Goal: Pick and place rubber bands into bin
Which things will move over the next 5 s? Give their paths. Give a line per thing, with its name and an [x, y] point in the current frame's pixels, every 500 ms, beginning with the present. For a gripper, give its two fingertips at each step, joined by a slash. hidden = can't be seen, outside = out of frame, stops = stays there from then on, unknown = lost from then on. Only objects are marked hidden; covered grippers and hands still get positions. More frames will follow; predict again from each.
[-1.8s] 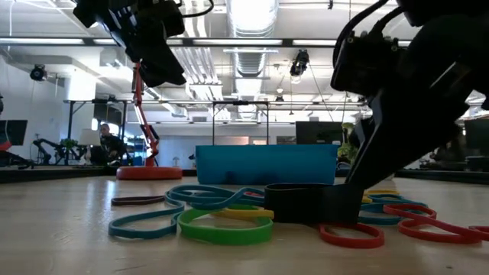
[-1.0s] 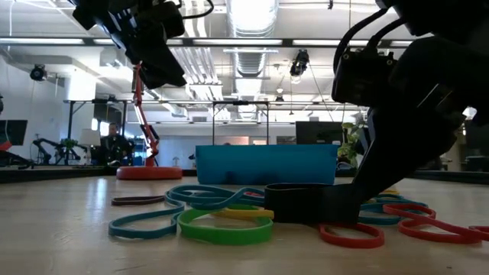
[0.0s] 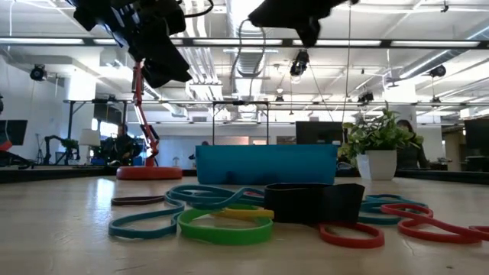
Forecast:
yellow rubber band: [249, 61] [245, 112] [241, 150] hidden hidden hidden hidden hidden hidden hidden hidden
teal rubber band: [153, 217] [153, 217] [153, 217] [153, 217] [153, 217] [153, 217] [153, 217] [154, 216] [164, 188] [165, 184] [160, 197]
dark brown rubber band: [142, 200] [142, 200] [142, 200] [142, 200] [142, 200] [142, 200] [142, 200] [142, 199] [169, 160] [167, 154] [143, 182]
robot's left gripper: [189, 80]/[187, 71] [181, 72]/[177, 62] [180, 72]/[177, 62] [180, 73]/[177, 62] [172, 117]/[164, 106] [168, 174]/[159, 168] [177, 188]/[172, 185] [179, 193]/[178, 192] [198, 153]/[198, 153] [185, 132]/[185, 132] [170, 172]/[170, 172]
robot's right gripper: [250, 23]/[250, 23] [240, 80]/[240, 80] [236, 124]/[236, 124] [231, 123]/[235, 128] [275, 110]/[272, 122] [343, 104]/[334, 114] [402, 91]/[391, 101] [408, 98]/[396, 107] [409, 99]/[397, 108] [385, 100]/[376, 106] [376, 101]/[368, 107]

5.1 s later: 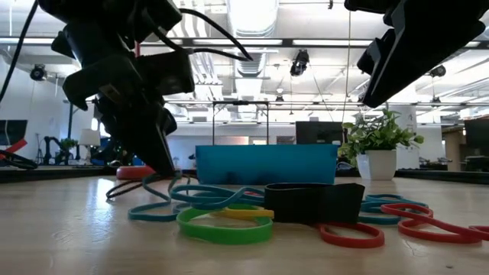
robot's left gripper: [170, 173]/[170, 173] [170, 173]/[170, 173] [171, 173]/[169, 173] [170, 174]/[168, 173] [174, 165]/[174, 165] [164, 169]/[164, 169] [157, 188]/[157, 188] [163, 186]/[159, 187] [164, 185]/[160, 186] [161, 181]/[157, 181] [163, 192]/[159, 193]
robot's right gripper: [376, 101]/[368, 107] [366, 101]/[360, 106] [361, 101]/[356, 106] [361, 101]/[356, 106] [364, 106]/[358, 110] [360, 105]/[355, 110] [358, 105]/[353, 109] [356, 104]/[352, 108] [356, 104]/[351, 108] [356, 106]/[352, 110] [356, 108]/[351, 112]

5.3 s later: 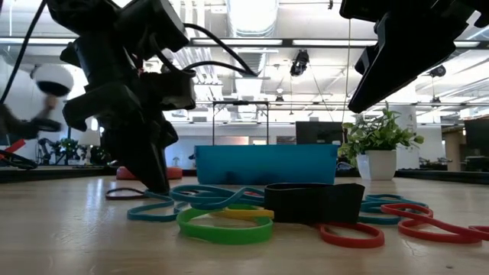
teal rubber band: [158, 206] [167, 184] [189, 128] [239, 84] [240, 126] hidden hidden hidden hidden hidden hidden
robot's left gripper: [159, 201]/[157, 202] [176, 170]/[176, 170] [205, 86]/[205, 86] [238, 47]/[238, 47] [235, 109]/[235, 109] [236, 113]/[237, 113] [241, 105]/[242, 100] [218, 86]/[215, 75] [190, 60]/[183, 43] [177, 73]/[171, 57] [181, 70]/[174, 53]
robot's right gripper: [356, 108]/[352, 112] [357, 110]/[353, 114] [350, 107]/[347, 111] [330, 99]/[330, 104] [312, 86]/[316, 93] [310, 84]/[315, 92] [307, 88]/[311, 95] [360, 118]/[357, 126] [399, 179]/[394, 180] [396, 173]/[386, 177] [404, 207]/[397, 209]

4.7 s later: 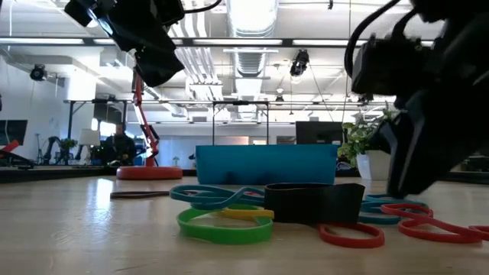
teal rubber band: [376, 202] [376, 202] [383, 202] [419, 205] [430, 205] [442, 206] [405, 203] [379, 200] [374, 198] stops
teal rubber band: [386, 213] [386, 213] [387, 213] [397, 212] [403, 212] [409, 212] [390, 209] [376, 206] [372, 205] stops
robot's right gripper: [400, 193]/[390, 196] [406, 208]/[400, 210] [422, 212]/[416, 212] [475, 226]/[465, 224] outside outside [430, 215]/[424, 212] [388, 203]/[386, 201] [388, 199]/[383, 197] [381, 204]/[378, 203] [361, 180]/[360, 179]

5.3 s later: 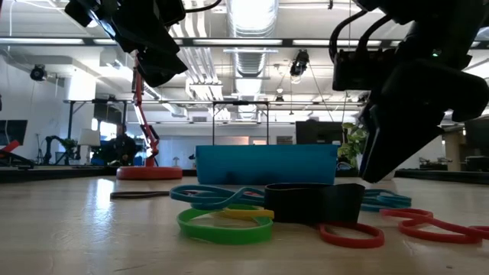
teal rubber band: [374, 198] [374, 198] [374, 198] [374, 198] [374, 198] [376, 191] [351, 167] [289, 112] [253, 85] [264, 122] [266, 143]
robot's left gripper: [184, 70]/[178, 54] [176, 86]/[169, 72] [179, 88]/[172, 73] [177, 91]/[171, 76] [177, 91]/[171, 76] [177, 92]/[170, 77] [178, 91]/[171, 75] [183, 85]/[177, 69] [191, 74]/[185, 57] [195, 68]/[189, 51] [194, 69]/[188, 52]
robot's right gripper: [367, 183]/[363, 181] [384, 192]/[384, 189] [378, 197]/[386, 197] [378, 210]/[382, 206] [376, 210]/[377, 207] [375, 200]/[375, 200] [342, 152]/[342, 152] [279, 75]/[279, 75] [255, 63]/[255, 63] [264, 97]/[264, 97] [264, 115]/[264, 115]

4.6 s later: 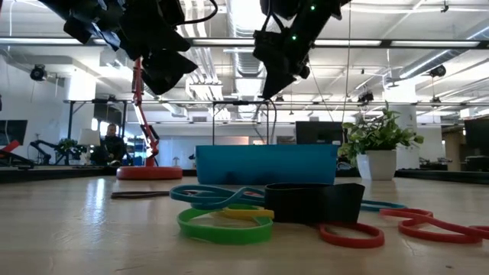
teal rubber band: [265, 127] [267, 145] hidden hidden hidden hidden hidden hidden hidden hidden hidden
robot's left gripper: [194, 69]/[189, 51] [194, 69]/[188, 52] [192, 93]/[187, 77] [170, 151]/[157, 143] [169, 169]/[160, 169] [176, 161]/[166, 162] [173, 195]/[163, 197] [188, 187]/[181, 192] [173, 185]/[165, 191] [142, 188]/[135, 192] [141, 207]/[136, 206]
robot's right gripper: [264, 98]/[264, 98] [262, 117]/[263, 118] [261, 122]/[267, 125] [281, 117]/[280, 120] [345, 125]/[341, 127] [382, 105]/[382, 111] [380, 100]/[381, 106] [378, 98]/[379, 105] [377, 96]/[378, 103] stops

